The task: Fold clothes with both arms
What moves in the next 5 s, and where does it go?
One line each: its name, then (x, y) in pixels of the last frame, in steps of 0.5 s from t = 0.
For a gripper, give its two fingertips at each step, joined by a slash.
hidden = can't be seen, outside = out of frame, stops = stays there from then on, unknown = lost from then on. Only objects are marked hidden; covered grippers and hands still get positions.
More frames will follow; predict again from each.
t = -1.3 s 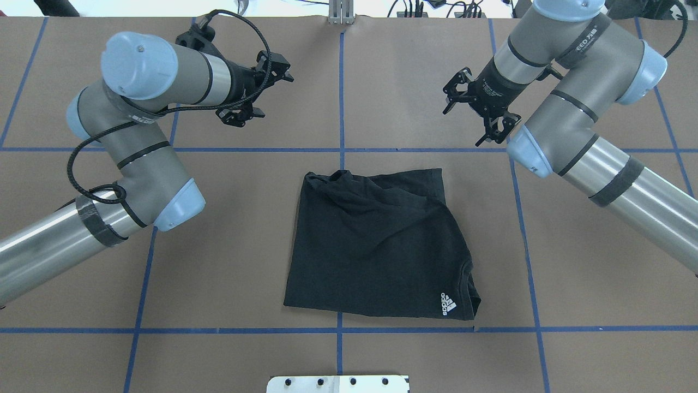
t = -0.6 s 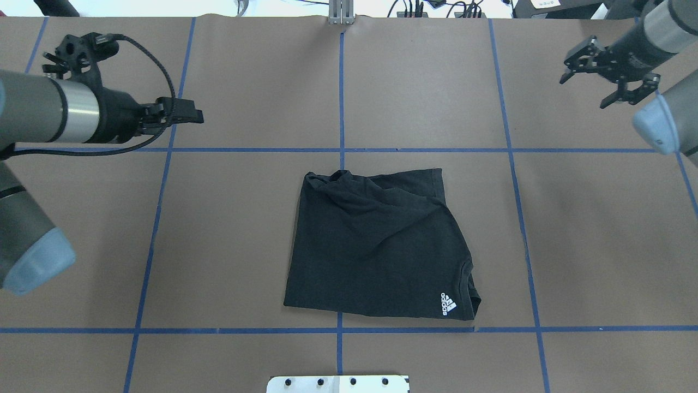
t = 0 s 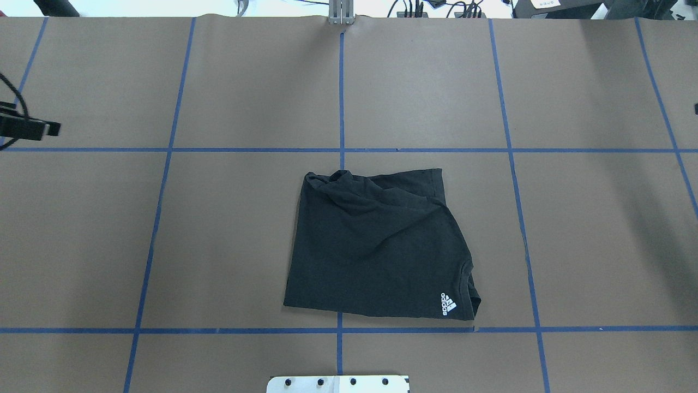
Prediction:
robot's left gripper: (16, 111)/(58, 130) outside outside outside outside outside outside outside outside stops
robot's right gripper: (697, 113)/outside outside outside outside outside outside outside outside outside outside outside

